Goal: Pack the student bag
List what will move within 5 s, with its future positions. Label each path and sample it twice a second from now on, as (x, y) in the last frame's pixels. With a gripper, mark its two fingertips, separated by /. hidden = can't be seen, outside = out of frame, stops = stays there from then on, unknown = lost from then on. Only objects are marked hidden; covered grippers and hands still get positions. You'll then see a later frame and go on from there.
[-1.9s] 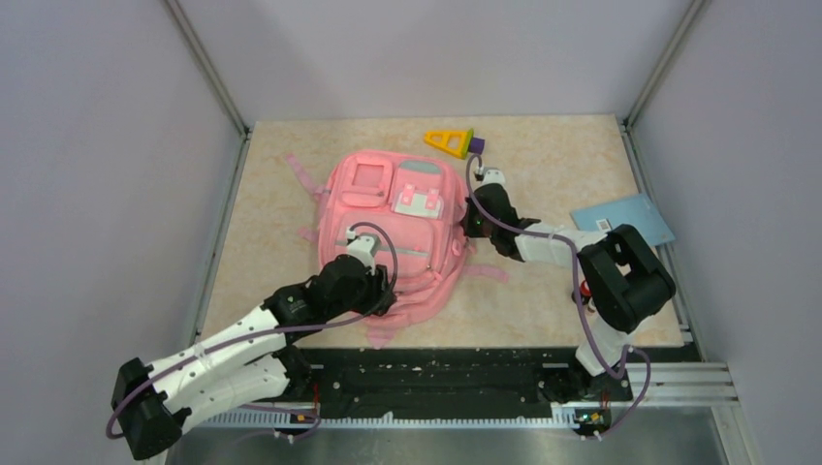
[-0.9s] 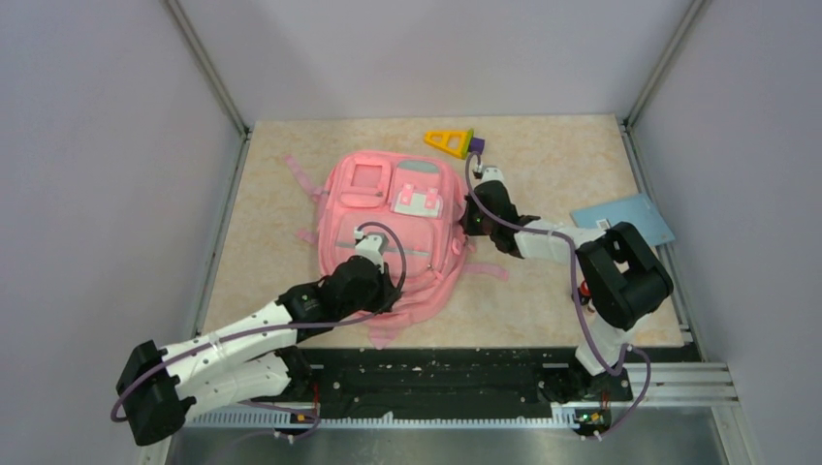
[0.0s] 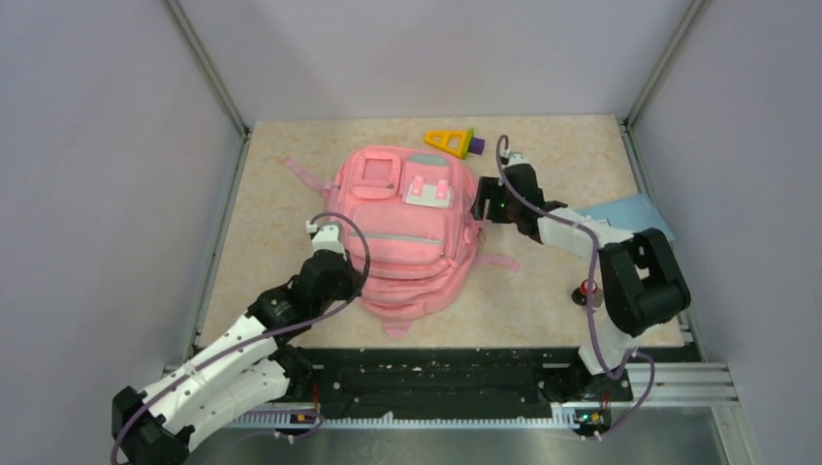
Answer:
pink backpack: (405, 231) (407, 231) (410, 231) (413, 229) (417, 227) (420, 225) stops
robot's left gripper: (359, 275)/(359, 275) (377, 274)/(377, 274) (385, 274)/(385, 274) (383, 274)/(383, 274) (359, 245)/(359, 245) (348, 216)/(348, 216) (331, 201)/(350, 199) (378, 217)/(404, 227) (382, 225)/(409, 234) (369, 225)/(399, 237) (367, 226)/(397, 238)
robot's right gripper: (472, 209)/(496, 211) (455, 258)/(482, 262) (443, 259)/(468, 267) (457, 258)/(458, 258) (479, 240)/(480, 240) (476, 240)/(477, 240) (479, 243)/(480, 243) (479, 219)/(512, 222) (591, 211)/(623, 234) (641, 234)/(667, 263) (644, 231)/(667, 260)

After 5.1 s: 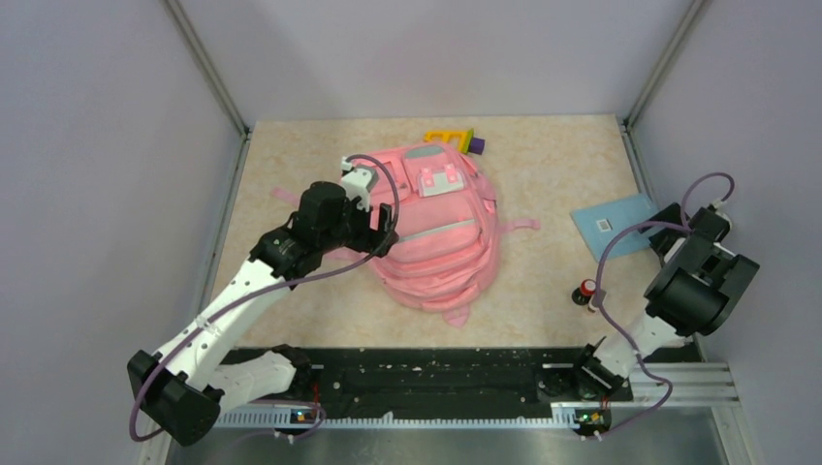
light blue notebook: (623, 226) (612, 222) (600, 218) (596, 216) (591, 214) (571, 216) (551, 225) (547, 226) (547, 226) (544, 227) (522, 230)
robot's left gripper: (366, 226)/(396, 237) (364, 227)/(394, 237) (359, 228)/(390, 238) (358, 229)/(389, 240) (357, 228)/(387, 238) (413, 191)/(438, 193) (491, 191)/(512, 190) (517, 207)/(539, 207) (507, 213)/(531, 210) (515, 213)/(536, 211) (526, 186)/(547, 188)
robot's right gripper: (642, 228)/(664, 255) (640, 222)/(651, 233) (646, 213)/(649, 217) (646, 205)/(657, 217) (620, 203)/(634, 216) (570, 191)/(587, 197) (549, 201)/(570, 208) (551, 206)/(573, 215) (550, 206)/(571, 215) (546, 205)/(566, 213) (515, 209)/(532, 215)

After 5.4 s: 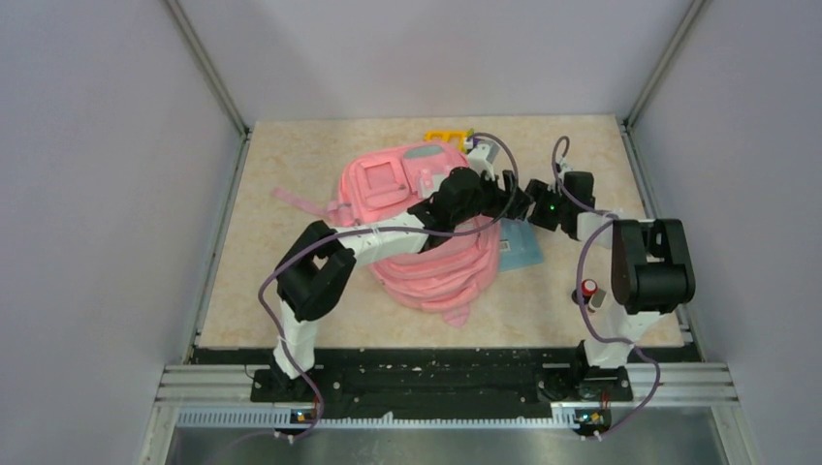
pink backpack: (424, 225) (418, 221) (389, 203) (365, 188) stops
light blue notebook: (506, 232) (506, 232) (506, 232) (506, 232) (495, 232) (481, 231) (453, 235) stops
robot's left gripper: (510, 196)/(532, 200) (500, 242)/(522, 245) (428, 236)/(450, 233) (464, 229)/(486, 225) (471, 229)/(491, 221) (450, 231)/(472, 225) (456, 211)/(477, 208) (454, 217)/(477, 217) (399, 268)/(425, 263) (401, 269)/(424, 260) (417, 265)/(434, 256)
robot's right gripper: (507, 213)/(527, 220) (517, 226)/(541, 233) (517, 227)/(541, 234) (511, 224)/(533, 229) (505, 221)/(527, 226) (483, 224)/(502, 226) (461, 227)/(479, 231) (457, 235)/(477, 240) (464, 236)/(486, 238) (461, 242)/(474, 244) (462, 240)/(475, 242)

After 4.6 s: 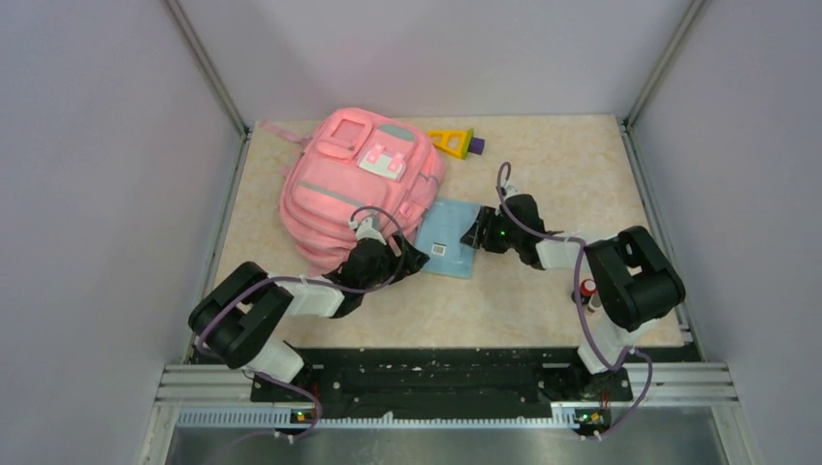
light blue notebook: (446, 238) (449, 236) (450, 234) (453, 234) (465, 238) (464, 246) (460, 266) (464, 275) (471, 278) (483, 254) (494, 241)
robot's left gripper: (406, 267)/(428, 257) (418, 266)/(434, 257) (420, 259)/(435, 250) (428, 256)/(428, 256) (441, 260)/(441, 260) (423, 261)/(423, 261) (414, 276)/(414, 276) (412, 287)/(412, 287) (402, 276)/(407, 281) (341, 240)/(371, 244) (335, 244)/(360, 251)
robot's right gripper: (461, 242)/(474, 244) (462, 239)/(475, 241) (461, 237)/(473, 240) (461, 237)/(475, 240) (481, 250)/(513, 253) (488, 227)/(521, 218) (483, 238)/(508, 225) (475, 250)/(485, 238) (477, 254)/(477, 252) (496, 227)/(499, 226) (499, 226)/(502, 226)

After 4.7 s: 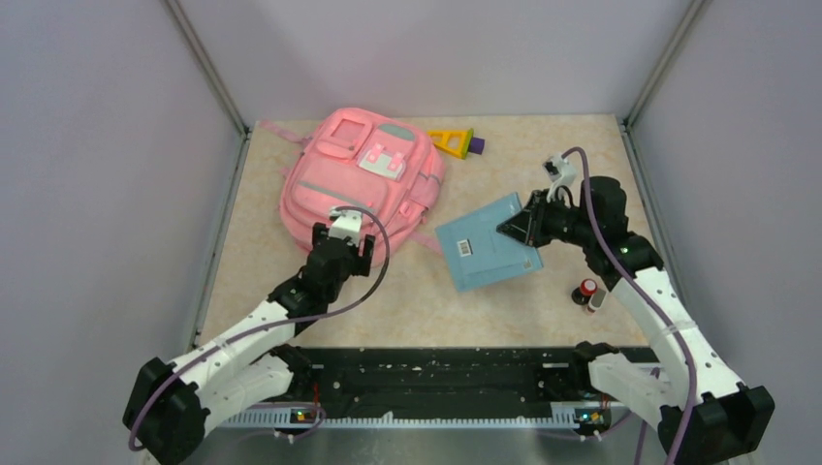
light blue notebook: (489, 243) (497, 240) (507, 237) (525, 231) (524, 231) (524, 231) (520, 230) (518, 229) (508, 233) (480, 237) (464, 219)
robot's left gripper: (334, 240)/(365, 248) (347, 248)/(347, 248) (396, 257)/(396, 257) (475, 252)/(486, 262) (402, 216)/(425, 230) (384, 216)/(406, 230) (382, 221)/(405, 235) (366, 212)/(389, 226) (378, 203)/(378, 203) (394, 178)/(394, 178) (405, 171)/(405, 171)
robot's right gripper: (499, 227)/(502, 226) (499, 226)/(502, 225) (516, 222)/(520, 221) (535, 217)/(539, 217) (536, 217)/(540, 217) (538, 217)/(542, 217) (534, 217)/(538, 217) (532, 215)/(536, 215) (524, 219)/(528, 220) (499, 227)/(501, 229) (479, 219)/(481, 222)

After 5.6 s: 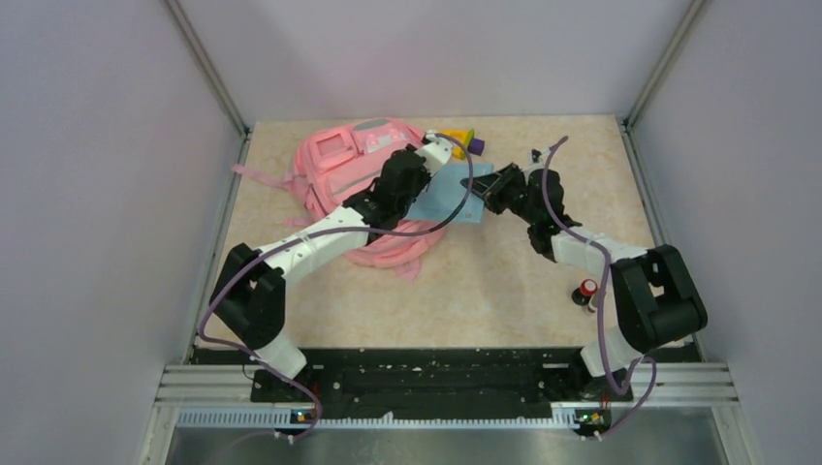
pink backpack: (369, 193) (369, 193) (369, 190) (396, 208) (433, 227) (438, 230) stops
light blue notebook: (444, 193) (443, 190) (442, 186) (452, 199) (460, 218) (437, 220) (435, 221) hidden hidden hidden hidden
robot's left gripper: (404, 166)/(414, 173) (370, 183)/(394, 198) (365, 197)/(366, 198) (393, 210)/(395, 211) (440, 232)/(442, 233) (445, 232)/(446, 233) (420, 204)/(446, 215) (349, 229)/(376, 229) (355, 237)/(378, 242) (366, 235)/(378, 239) (380, 241)/(382, 242)
robot's right gripper: (462, 181)/(463, 184) (461, 177)/(462, 179) (463, 174)/(465, 176) (472, 183)/(473, 186) (470, 207)/(472, 209) (451, 202)/(461, 213) (486, 204)/(509, 219) (521, 209)/(560, 215) (493, 233)/(530, 229) (480, 235)/(514, 228) (481, 242)/(513, 236)

